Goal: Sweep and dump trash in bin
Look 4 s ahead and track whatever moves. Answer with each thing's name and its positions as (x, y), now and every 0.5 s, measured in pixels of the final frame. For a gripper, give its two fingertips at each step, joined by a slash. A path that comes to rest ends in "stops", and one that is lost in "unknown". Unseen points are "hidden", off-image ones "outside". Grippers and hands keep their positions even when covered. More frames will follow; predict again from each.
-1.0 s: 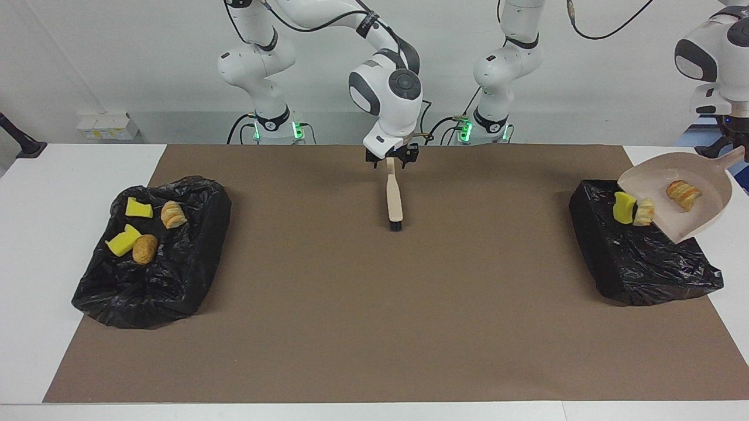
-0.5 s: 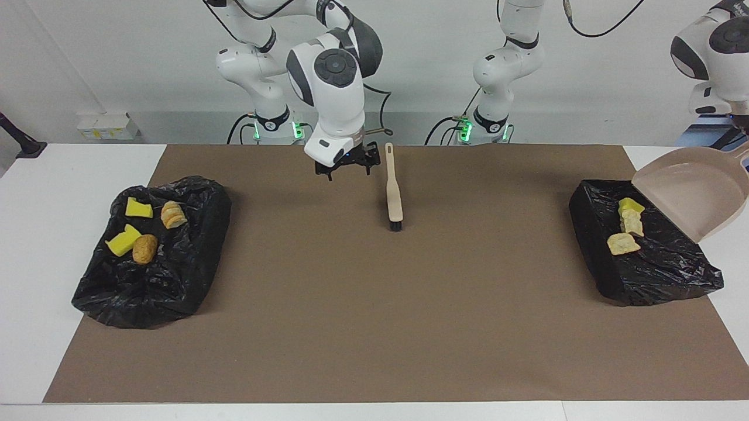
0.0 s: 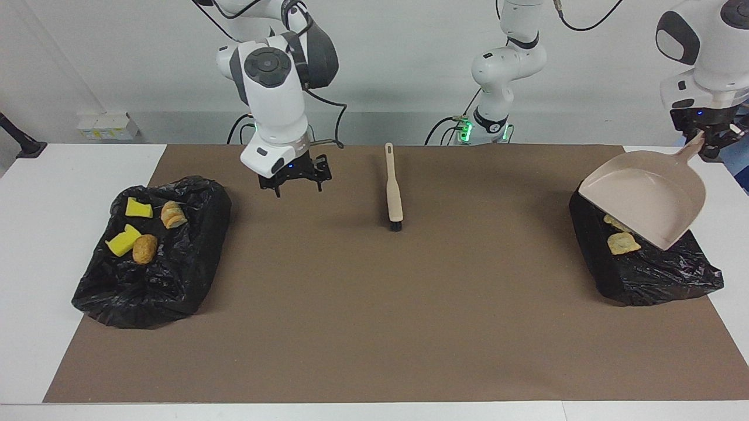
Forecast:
beige dustpan: (646, 194) (558, 226) (489, 255) (430, 283) (403, 300) stops
robot's left gripper: (690, 143)/(703, 149) (571, 174)/(583, 178) (484, 202)/(496, 203) (418, 230)/(429, 230) (390, 248)/(401, 248) (386, 249)/(402, 249) (400, 234)/(434, 235) (484, 185)/(521, 187) (560, 140)/(603, 143)
robot's right gripper: (279, 195)/(317, 189) (219, 197)/(259, 196) (167, 176)/(209, 176) (169, 160)/(211, 162) stops

